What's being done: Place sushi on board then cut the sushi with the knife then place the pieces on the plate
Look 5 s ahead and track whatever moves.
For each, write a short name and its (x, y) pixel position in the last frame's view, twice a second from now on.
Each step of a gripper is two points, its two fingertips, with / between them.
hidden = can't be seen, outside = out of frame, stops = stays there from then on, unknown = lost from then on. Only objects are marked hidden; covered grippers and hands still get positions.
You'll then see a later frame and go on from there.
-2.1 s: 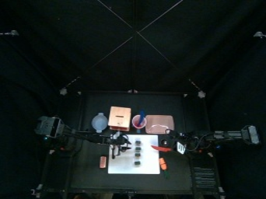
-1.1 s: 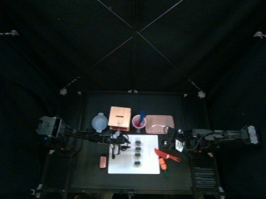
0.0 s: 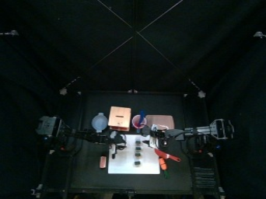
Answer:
dark green sushi piece: (138, 143) (138, 143) (138, 143) (139, 142) (145, 138) (149, 133) (150, 129) (151, 125) (151, 125) hidden hidden
right gripper: (142, 142)/(143, 136) (138, 145)/(139, 139) (137, 145)/(138, 140) (138, 144)/(139, 140) (144, 139)/(145, 136) (148, 135)/(150, 131) (149, 131)/(151, 127) (150, 128)/(153, 123) (149, 125)/(152, 120) (144, 138)/(145, 133) (141, 147)/(141, 141)

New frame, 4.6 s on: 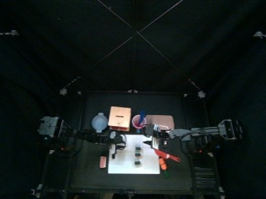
dark green sushi piece: (138, 149) (138, 149) (138, 149) (138, 149) (140, 146) (151, 131) (157, 124) stops
right gripper: (143, 142)/(144, 137) (140, 148)/(141, 142) (138, 152)/(138, 147) (137, 151)/(137, 147) (139, 147)/(140, 144) (149, 132)/(151, 129) (156, 125)/(158, 122) (152, 132)/(154, 128) (146, 141)/(147, 137) (140, 150)/(140, 145) (137, 156)/(136, 151)

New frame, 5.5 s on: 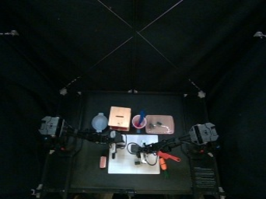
dark green sushi piece: (138, 155) (147, 142) (156, 129) hidden hidden hidden hidden (165, 127) (165, 127) (165, 127) hidden
dark green sushi piece: (137, 163) (137, 163) (137, 163) (137, 163) (137, 163) (137, 163) (137, 163) (137, 163) (137, 163) (138, 163) (147, 147)
right gripper: (137, 157)/(137, 153) (146, 144)/(146, 140) (154, 130)/(156, 127) (161, 127)/(162, 124) (162, 128)/(165, 124) (160, 128)/(162, 124) (151, 138)/(152, 133) (140, 156)/(140, 151) (137, 165)/(136, 160) (138, 165)/(137, 162) (147, 149)/(147, 146)

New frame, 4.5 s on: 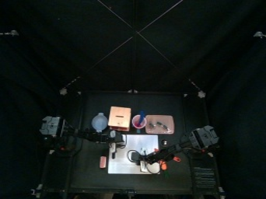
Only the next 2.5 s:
dark green sushi piece: (138, 163) (148, 147) (158, 130) (164, 120) hidden hidden
right gripper: (138, 165)/(137, 162) (147, 148)/(148, 145) (157, 131)/(158, 128) (162, 122)/(165, 119) (161, 122)/(164, 117) (158, 120)/(161, 116)

